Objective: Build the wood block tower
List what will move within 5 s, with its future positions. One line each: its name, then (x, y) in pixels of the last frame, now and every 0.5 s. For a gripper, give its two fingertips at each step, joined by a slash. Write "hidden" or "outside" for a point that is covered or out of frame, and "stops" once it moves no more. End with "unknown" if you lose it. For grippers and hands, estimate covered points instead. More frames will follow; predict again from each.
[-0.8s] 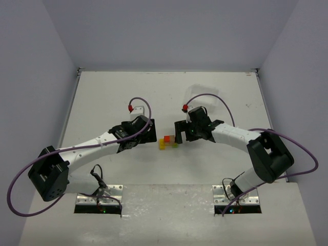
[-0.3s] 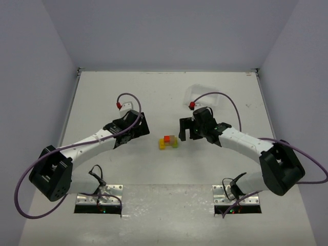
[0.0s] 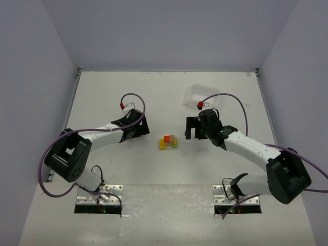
red cylinder block: hidden hidden (141, 114) (151, 122) (163, 133) (164, 136) (162, 135) (162, 133) (168, 132) hidden hidden
robot's left gripper: (130, 133)/(145, 130) (137, 131)/(141, 131) (137, 124)/(140, 124) (151, 124)/(153, 126) (166, 137)/(167, 140) (165, 135)/(165, 138) (163, 134)/(164, 137) (161, 129)/(165, 142) (149, 121)/(161, 131) (127, 124)/(143, 120) (125, 125)/(141, 120)
robot's right gripper: (185, 133)/(201, 133) (188, 132)/(205, 132) (196, 129)/(212, 132) (188, 126)/(203, 126) (166, 128)/(173, 118) (165, 132)/(170, 127) (163, 136)/(165, 133) (164, 134)/(165, 133) (172, 128)/(174, 127) (169, 138)/(170, 136) (170, 136)/(171, 135)

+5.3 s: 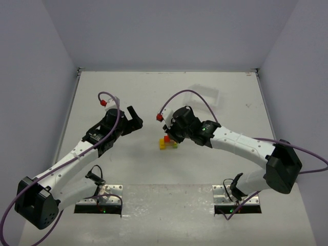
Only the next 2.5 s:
robot's left gripper: (125, 126)/(141, 121) (125, 126)/(141, 121) (125, 125)/(141, 121) (126, 125)/(142, 121) (123, 125)/(139, 120) (115, 131)/(131, 124)
robot's right gripper: (169, 136)/(170, 135) (169, 137)/(170, 135) (167, 139)/(171, 134) (163, 143)/(175, 130) (177, 124)/(193, 117) (209, 138)/(226, 142)

